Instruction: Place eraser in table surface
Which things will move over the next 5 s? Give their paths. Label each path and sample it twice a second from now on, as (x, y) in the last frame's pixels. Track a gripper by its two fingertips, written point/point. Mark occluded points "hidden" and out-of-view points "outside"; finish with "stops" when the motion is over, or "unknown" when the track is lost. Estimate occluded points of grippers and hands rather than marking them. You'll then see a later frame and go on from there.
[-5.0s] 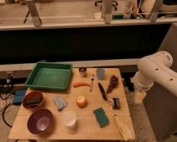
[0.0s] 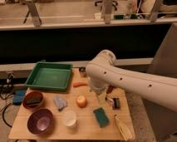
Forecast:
robot's right gripper: (101, 103)/(88, 85) (94, 102)/(81, 85) (87, 101)/(74, 84) (79, 100)/(65, 84) (71, 99)/(55, 85) (66, 99)/(49, 87) (62, 100)/(44, 89) (56, 100)/(38, 91) (53, 100)/(33, 92) (51, 100)/(32, 93) (50, 100)/(30, 94)

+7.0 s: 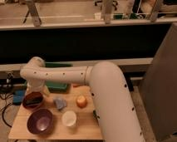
robot's right gripper: (47, 97)/(26, 95) (44, 96)/(23, 97) (41, 94)/(19, 102) (37, 94)/(16, 105) (37, 95)/(17, 106) (37, 96)/(20, 106) (38, 96)/(21, 106) (38, 96)/(21, 106) (38, 97)/(22, 106) (37, 98)/(25, 105) (38, 98)/(24, 106)

